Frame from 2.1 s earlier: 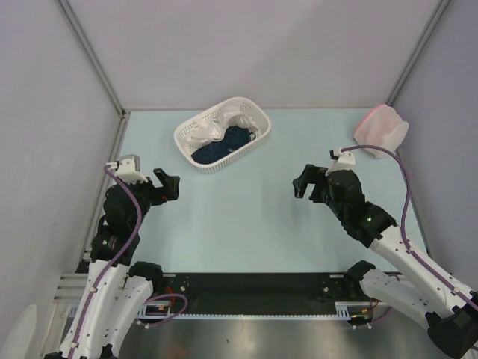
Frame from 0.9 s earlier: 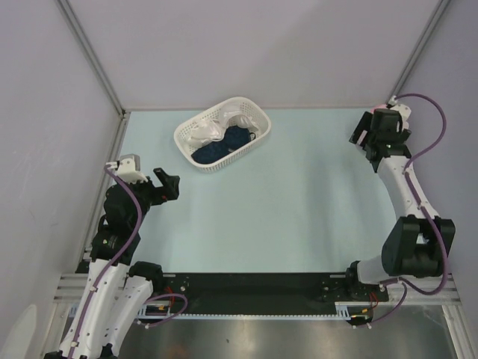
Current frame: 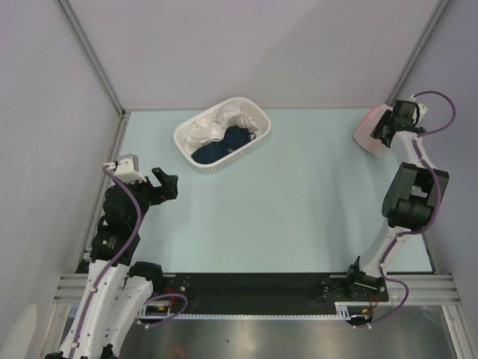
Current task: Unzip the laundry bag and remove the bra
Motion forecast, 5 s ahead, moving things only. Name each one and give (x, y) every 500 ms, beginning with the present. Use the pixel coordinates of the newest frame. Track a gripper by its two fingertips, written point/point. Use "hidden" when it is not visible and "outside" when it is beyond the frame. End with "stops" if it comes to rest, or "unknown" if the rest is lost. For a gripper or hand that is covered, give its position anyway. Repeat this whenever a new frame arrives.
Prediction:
pink-trimmed mesh laundry bag: (379, 131) (344, 133) (288, 135) (223, 208) (230, 212) (234, 211) (235, 211) (235, 211) (237, 210) (240, 210) (238, 206)
robot's left gripper: (150, 181)/(175, 176) (149, 181)/(174, 176) (150, 181)/(175, 176) (151, 181)/(176, 176) (151, 181)/(177, 176) (156, 182)/(180, 178) (166, 187)/(189, 182) (179, 198)/(199, 192) (185, 202)/(203, 196) (200, 203)/(215, 198) (217, 198)/(217, 198)
robot's right gripper: (381, 137)/(402, 149) (394, 144)/(394, 144) (315, 140)/(315, 140) (245, 208)/(245, 208) (256, 225)/(256, 225) (260, 215)/(276, 220) (253, 193)/(270, 196) (248, 200)/(260, 202) (257, 200)/(257, 200) stops

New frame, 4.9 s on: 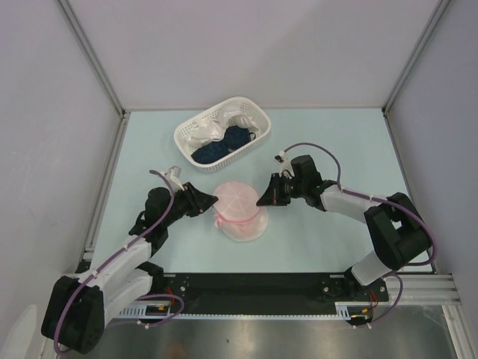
pink-trimmed mesh laundry bag: (240, 211) (232, 195) (226, 199) (225, 200) (225, 200) (225, 200) (223, 199) (224, 199) (232, 198) (242, 206) (239, 205)
robot's left gripper: (213, 199)/(217, 198) (219, 199)/(219, 199) (218, 203)/(218, 203) (220, 202)/(220, 202) (219, 202)/(219, 202) (219, 202)/(219, 202) (216, 202)/(216, 202) (212, 200)/(212, 200) (219, 193)/(219, 193) (222, 185)/(238, 182) (204, 205)/(219, 202)
robot's right gripper: (258, 203)/(258, 203) (246, 177)/(246, 177) (241, 171)/(256, 170) (231, 207)/(238, 205) (224, 217)/(228, 216) (225, 219)/(226, 219) (226, 218)/(226, 218) (240, 218)/(240, 218) (246, 218)/(246, 218) (239, 224)/(239, 224) (227, 225)/(227, 225)

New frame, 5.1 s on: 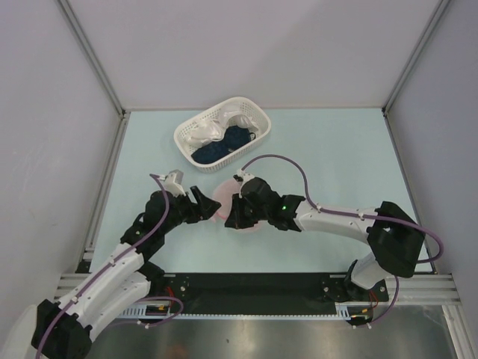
robot's left gripper: (204, 206)/(219, 203) (215, 209)/(215, 209) (216, 208)/(216, 208) (216, 207)/(216, 207) (215, 203)/(215, 203) (222, 193)/(222, 193) (210, 187)/(225, 185) (212, 204)/(222, 202) (220, 203)/(220, 203) stops
robot's right gripper: (226, 224)/(226, 224) (220, 225)/(220, 225) (221, 224)/(221, 224) (229, 226)/(229, 226) (241, 225)/(241, 225) (239, 223)/(239, 223) (231, 223)/(231, 223) (223, 222)/(223, 222) (224, 222)/(224, 222) (237, 225)/(237, 225) (247, 228)/(247, 228)

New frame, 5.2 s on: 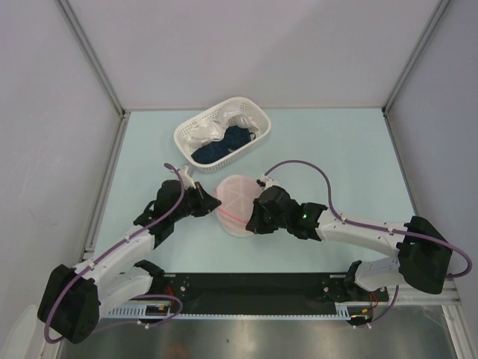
pink-trimmed mesh laundry bag: (240, 206) (238, 207) (236, 209) (237, 213) (237, 213) (236, 211) (236, 209) (236, 211) stops
robot's left gripper: (219, 201)/(219, 201) (210, 200)/(225, 197) (208, 209)/(221, 206) (214, 207)/(214, 207) (214, 208)/(214, 208) (213, 207)/(213, 207) (214, 206)/(214, 206) (206, 200)/(221, 197) (205, 205)/(215, 203) (212, 205)/(213, 205) (213, 206)/(213, 206)
robot's right gripper: (247, 227)/(247, 227) (244, 228)/(244, 228) (219, 228)/(219, 228) (213, 226)/(213, 226) (217, 227)/(217, 227) (235, 232)/(235, 232) (243, 231)/(243, 231) (230, 234)/(230, 234) (208, 227)/(208, 227) stops

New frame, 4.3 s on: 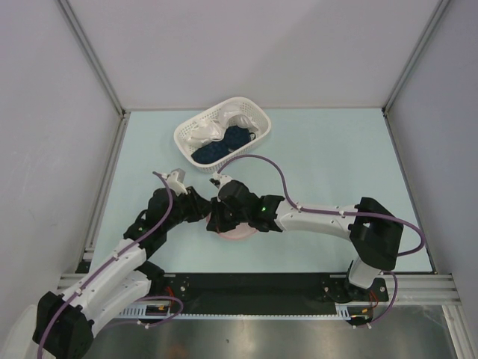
robot's right gripper: (208, 228)/(208, 228) (208, 228)/(208, 228) (216, 234)/(216, 234) (230, 241)/(230, 241) (230, 241)/(230, 241) (212, 236)/(212, 236) (209, 235)/(209, 235) (215, 238)/(215, 238) (227, 245)/(227, 245) (237, 245)/(237, 245) (248, 237)/(248, 237)

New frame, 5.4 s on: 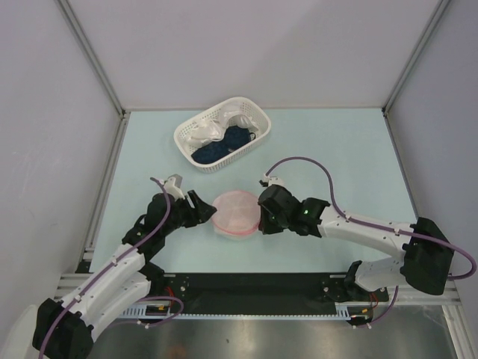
pink-trimmed mesh laundry bag: (236, 214) (238, 217) (238, 217) (239, 217) (242, 218) (243, 218) (242, 216) (246, 213) (247, 215) (267, 218) (265, 222)
robot's left gripper: (202, 211)/(215, 208) (191, 206)/(206, 202) (169, 186)/(189, 182) (163, 189)/(185, 184) (163, 189)/(184, 184) (162, 189)/(184, 184) (164, 189)/(185, 185) (171, 188)/(190, 186) (198, 196)/(215, 198) (199, 196)/(217, 196) (203, 186)/(221, 189)
robot's right gripper: (261, 227)/(261, 227) (258, 214)/(276, 210) (229, 208)/(245, 202) (205, 226)/(218, 219) (214, 225)/(222, 220) (219, 224)/(219, 224) (223, 208)/(223, 208) (243, 197)/(243, 197) (269, 195)/(270, 195) (299, 193)/(317, 197) (301, 201)/(321, 205)

